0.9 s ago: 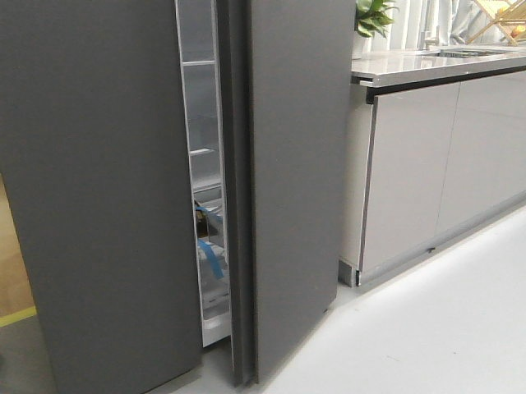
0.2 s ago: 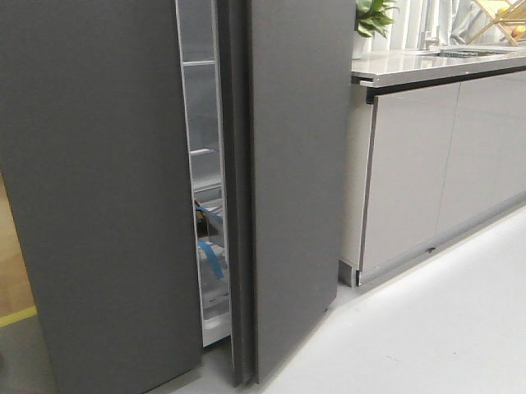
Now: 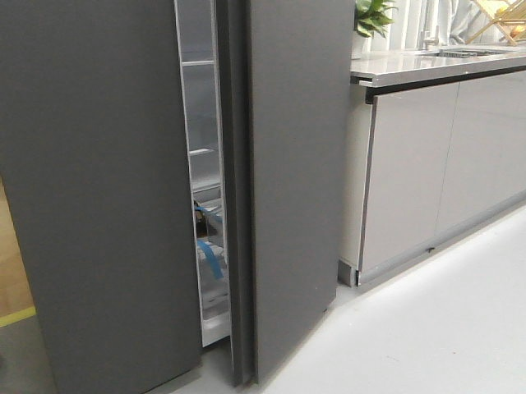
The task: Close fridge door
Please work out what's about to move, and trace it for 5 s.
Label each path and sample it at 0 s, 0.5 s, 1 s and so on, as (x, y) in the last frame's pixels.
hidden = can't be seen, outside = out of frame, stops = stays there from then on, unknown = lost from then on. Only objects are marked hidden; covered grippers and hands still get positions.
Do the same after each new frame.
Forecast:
dark gray fridge door: (284, 174) (284, 177) (277, 185) (296, 189) (304, 189) stops

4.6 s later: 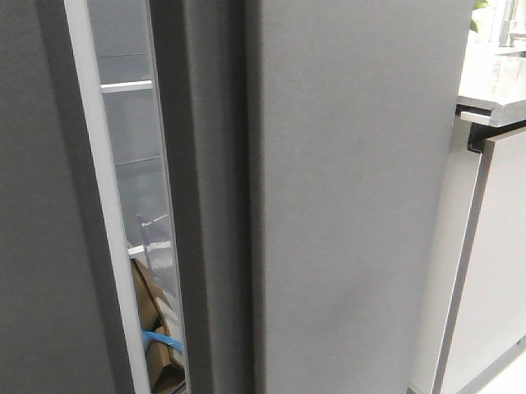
dark gray fridge door: (306, 186) (306, 186) (306, 186) (306, 186) (301, 186) (284, 186) (267, 185) stops

